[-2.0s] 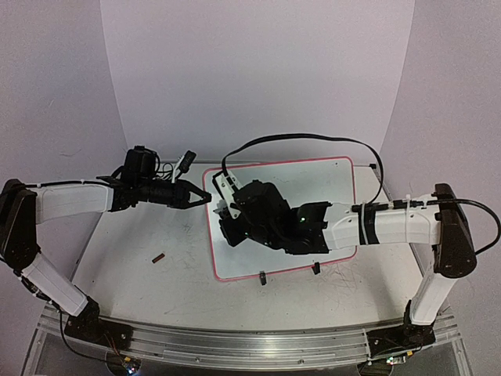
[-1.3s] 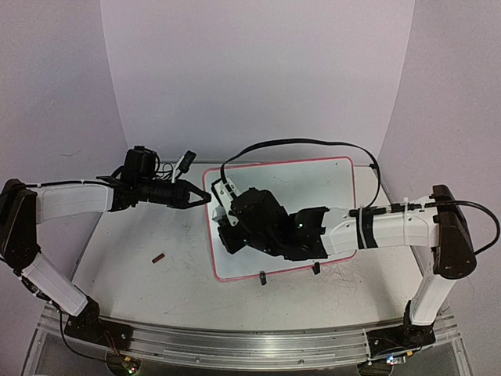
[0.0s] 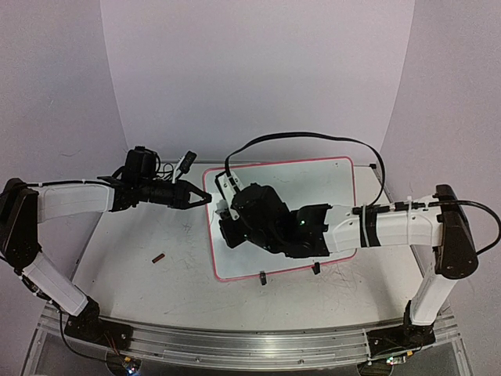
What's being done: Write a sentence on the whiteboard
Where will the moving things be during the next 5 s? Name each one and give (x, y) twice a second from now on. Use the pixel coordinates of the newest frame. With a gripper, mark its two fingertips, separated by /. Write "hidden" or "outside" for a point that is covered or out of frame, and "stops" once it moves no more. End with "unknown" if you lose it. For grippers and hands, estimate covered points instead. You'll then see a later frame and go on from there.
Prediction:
whiteboard marker: (225, 215) (225, 214) (225, 214) (225, 215) (226, 222) (228, 226) (228, 223) (229, 216) (235, 216) (235, 219) (234, 221)
robot's right gripper: (223, 215)/(225, 214) (223, 213)/(225, 212) (222, 213)/(224, 212) (222, 213)/(224, 212) (224, 224)/(226, 222) (225, 227)/(227, 226) (226, 224)/(228, 223) (228, 213)/(230, 212) (234, 213)/(236, 212) (230, 218)/(232, 217) (230, 221)/(232, 220)

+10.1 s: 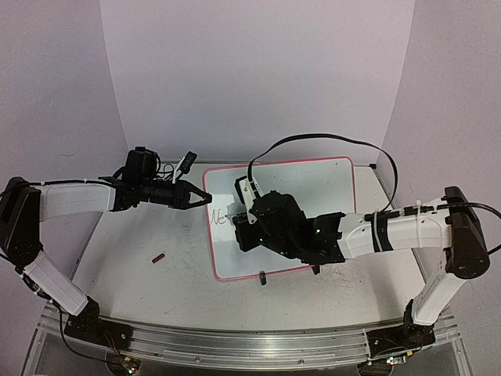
whiteboard marker: (238, 220) (239, 222) (240, 224) (241, 224) (242, 221) (243, 222) (245, 224) (246, 224) (247, 221) (247, 219) (251, 218)
robot's right gripper: (236, 219)/(238, 218) (236, 221)/(238, 220) (238, 226)/(240, 225) (238, 223)/(240, 222) (239, 219)/(241, 218) (240, 221)/(242, 220) (242, 224)/(244, 223) (243, 224)/(245, 224) (243, 220)/(246, 219) (244, 219)/(246, 218) (254, 213)/(256, 213)

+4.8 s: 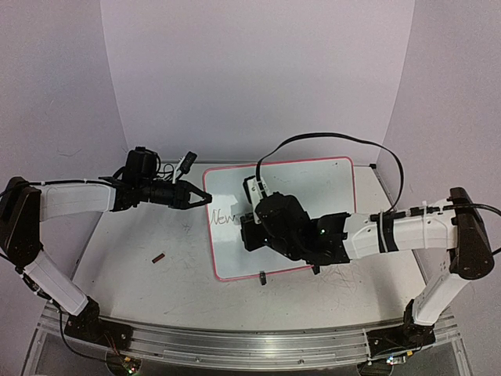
whiteboard marker: (247, 219) (257, 216) (260, 215) (260, 215) (259, 213) (258, 210) (254, 211) (253, 213) stops
robot's right gripper: (244, 218)/(246, 218) (257, 214)/(259, 214) (257, 215)/(259, 214) (257, 217)/(259, 216) (256, 213)/(258, 212) (257, 210)/(259, 209) (250, 210)/(252, 210) (249, 213)/(251, 212) stops

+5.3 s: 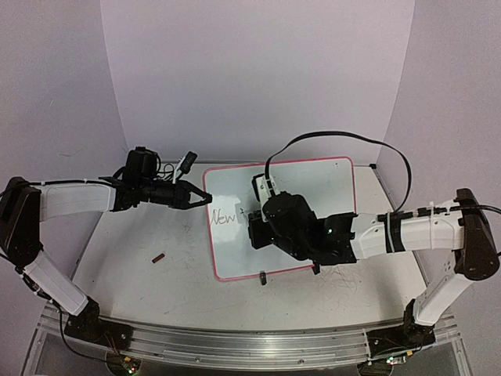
whiteboard marker: (254, 217) (254, 222) (254, 228) (255, 226) (256, 218) (257, 217) (257, 220) (257, 219) (257, 220) (259, 220) (262, 220)
robot's right gripper: (252, 216)/(254, 215) (251, 218)/(253, 218) (251, 228)/(253, 227) (246, 230)/(248, 229) (255, 213)/(257, 213) (254, 217)/(256, 216) (254, 219)/(256, 219) (255, 218)/(257, 217) (255, 219)/(257, 218) (256, 222)/(258, 221) (259, 220)/(261, 219)

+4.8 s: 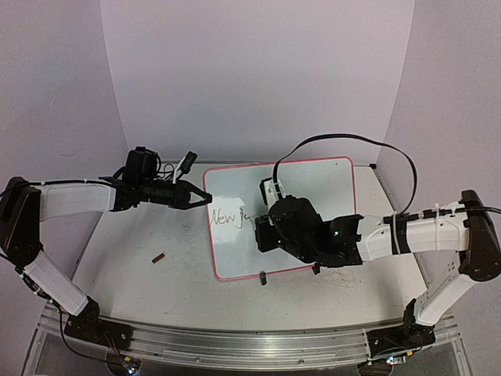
robot's right gripper: (258, 220)/(260, 220) (259, 218)/(261, 217) (257, 215)/(259, 214) (255, 215)/(258, 214) (254, 218)/(256, 218) (262, 210)/(265, 209) (261, 215)/(263, 214) (261, 216)/(263, 216) (262, 217)/(264, 217) stops

